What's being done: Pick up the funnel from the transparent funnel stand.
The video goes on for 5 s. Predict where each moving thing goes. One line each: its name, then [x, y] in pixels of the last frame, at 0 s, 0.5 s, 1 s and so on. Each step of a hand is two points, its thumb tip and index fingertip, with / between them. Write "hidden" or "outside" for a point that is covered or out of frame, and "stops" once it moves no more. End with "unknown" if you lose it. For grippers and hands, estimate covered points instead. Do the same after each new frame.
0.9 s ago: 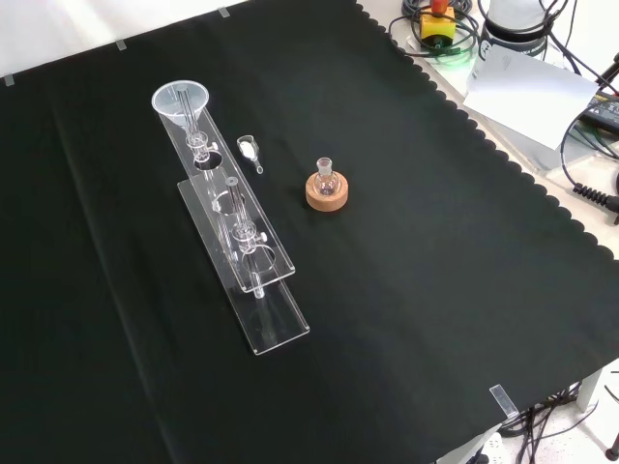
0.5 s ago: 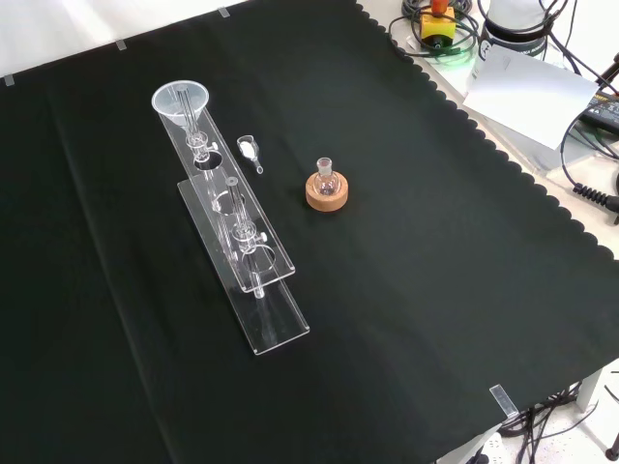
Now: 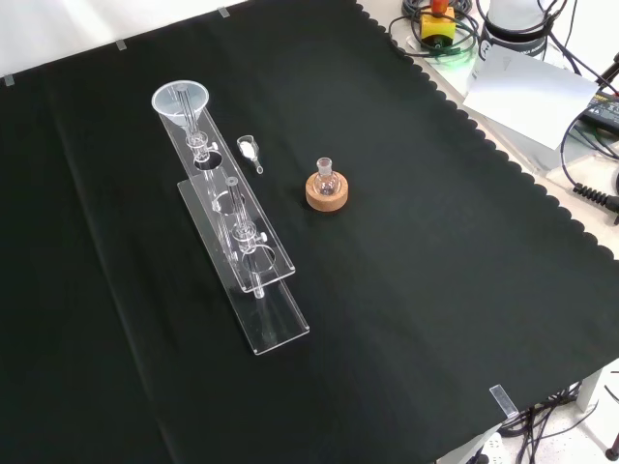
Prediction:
five-fingered robot hand: outside outside outside outside [203, 63]/[133, 52] [208, 80]/[132, 74] [213, 98]/[131, 95] [218, 106]/[134, 106] [220, 110]/[137, 110] [219, 108]/[144, 113] [219, 99]/[147, 101]

